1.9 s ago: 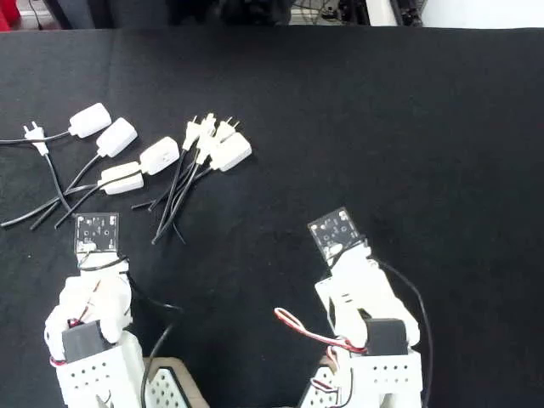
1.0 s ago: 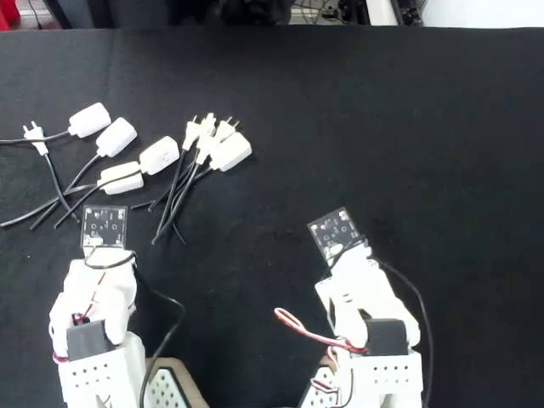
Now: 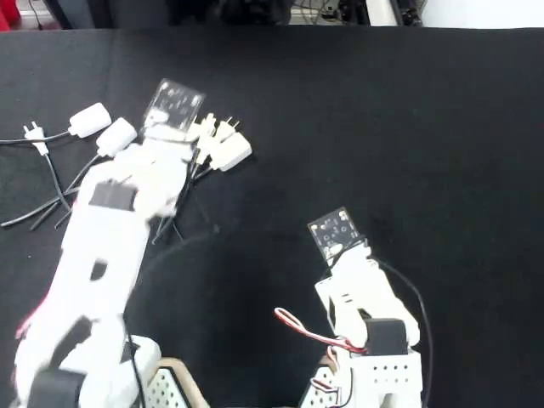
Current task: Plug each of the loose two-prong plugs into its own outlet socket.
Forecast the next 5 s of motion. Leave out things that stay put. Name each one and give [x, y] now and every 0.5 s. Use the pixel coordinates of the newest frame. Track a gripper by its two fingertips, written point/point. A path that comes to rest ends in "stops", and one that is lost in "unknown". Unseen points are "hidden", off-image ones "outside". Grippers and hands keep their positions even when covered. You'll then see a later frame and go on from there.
left gripper: [162, 134]/[170, 137] [196, 146]/[206, 151] [221, 136]/[235, 145] [173, 115]/[195, 122] [110, 127]/[136, 133] [116, 147]/[143, 161] [82, 143]/[111, 150] [88, 131]/[118, 141] [118, 124]/[145, 143] [118, 124]/[143, 142] [119, 125]/[140, 142]

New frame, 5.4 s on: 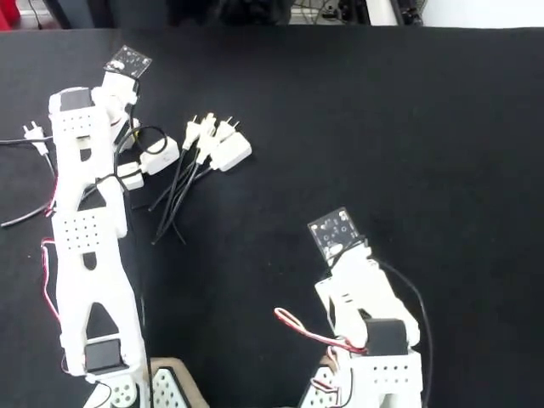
white outlet socket with black cord: [117, 139] [107, 124] [95, 105] hidden hidden hidden hidden [190, 284] stops
white outlet socket with black cord: [115, 180] [116, 187] [117, 193] stops
left gripper: [119, 125]/[138, 142] [108, 110]/[127, 127] [94, 93]/[114, 110] [127, 177]/[145, 195] [172, 266]/[187, 287] [185, 283]/[199, 306] [187, 281]/[201, 304] [188, 280]/[202, 306] [188, 281]/[202, 309] [186, 278]/[201, 308] [186, 277]/[202, 309]

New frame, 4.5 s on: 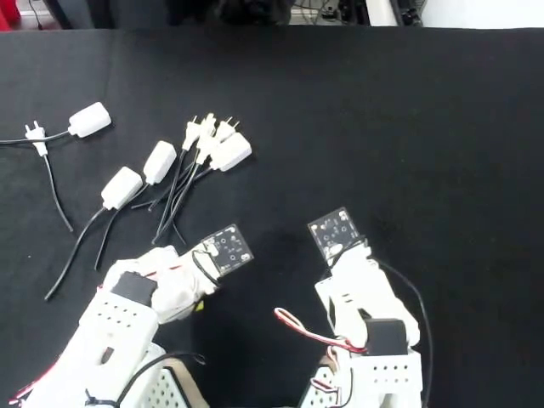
white two-prong plug with black cord: [201, 143] [201, 143] [201, 143] [201, 143] [201, 143] [201, 143] [201, 143] [201, 143] [200, 142] [197, 142] [190, 141]
left gripper: [186, 278]/[201, 308] [186, 277]/[202, 309] [185, 275]/[204, 309] [166, 255]/[195, 282] [125, 226]/[168, 238] [95, 224]/[143, 231] [97, 232]/[144, 238] [102, 250]/[150, 255] [92, 263]/[138, 263] [83, 272]/[129, 267] [81, 267]/[126, 261]
right gripper: [339, 261]/[332, 264] [339, 261]/[332, 264] [339, 261]/[332, 264] [339, 261]/[332, 264] [339, 256]/[332, 259] [333, 232]/[320, 237] [305, 186]/[275, 200] [241, 139]/[215, 145] [226, 148]/[199, 149] [214, 155]/[188, 151] [213, 157]/[193, 153]

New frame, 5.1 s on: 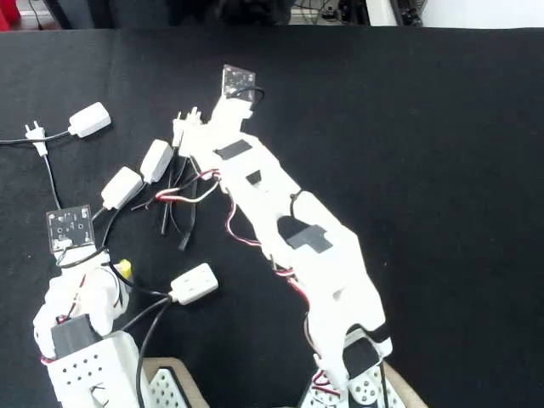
white two-prong plug with black cord: [195, 168] [195, 170] [201, 179] [252, 209] hidden hidden hidden [324, 267] stops
right gripper: [213, 159]/[196, 156] [207, 161]/[196, 159] [208, 166]/[199, 165] [238, 173]/[230, 178] [293, 230]/[290, 239] [309, 242]/[304, 249] [325, 254]/[318, 260] [338, 264]/[330, 269] [340, 265]/[332, 270] stops

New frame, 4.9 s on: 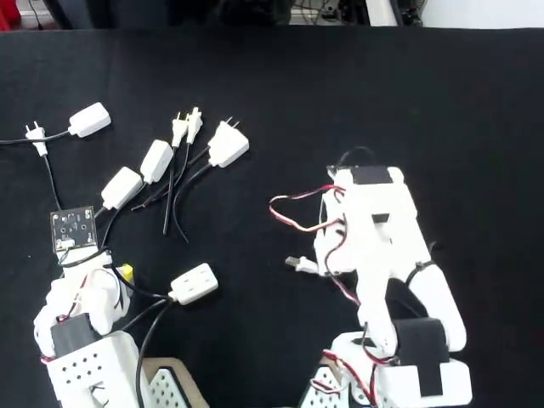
white two-prong plug with black cord: [324, 269] [324, 253] [323, 237] [322, 221] [320, 212] [320, 213] [321, 214] [322, 216] [326, 214] stops
right gripper: [343, 267]/[336, 272] [344, 249]/[336, 255] [344, 232]/[336, 237] [345, 213]/[335, 219] [352, 203]/[331, 206] [350, 208]/[329, 204] [338, 212]/[325, 204] [335, 210]/[324, 205] [334, 205]/[323, 204] [344, 207]/[321, 209] [349, 219]/[325, 221]

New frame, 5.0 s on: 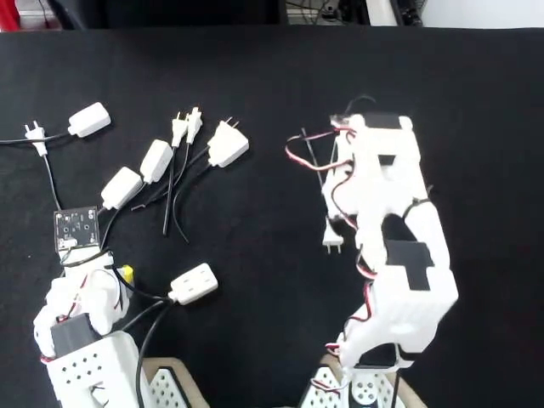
white two-prong plug with black cord: [329, 218] [328, 215] [328, 217] [325, 221] [322, 224] [322, 224] [315, 239] [305, 256] [303, 260] [301, 260] [300, 252]
right gripper: [349, 219]/[325, 221] [345, 235]/[322, 240] [344, 238]/[327, 241] [335, 238]/[322, 240] [328, 237]/[317, 240] [328, 237]/[319, 240] [323, 251]/[312, 254] [315, 266]/[302, 270] [313, 271]/[296, 276] [313, 271]/[292, 278] [315, 264]/[294, 272]

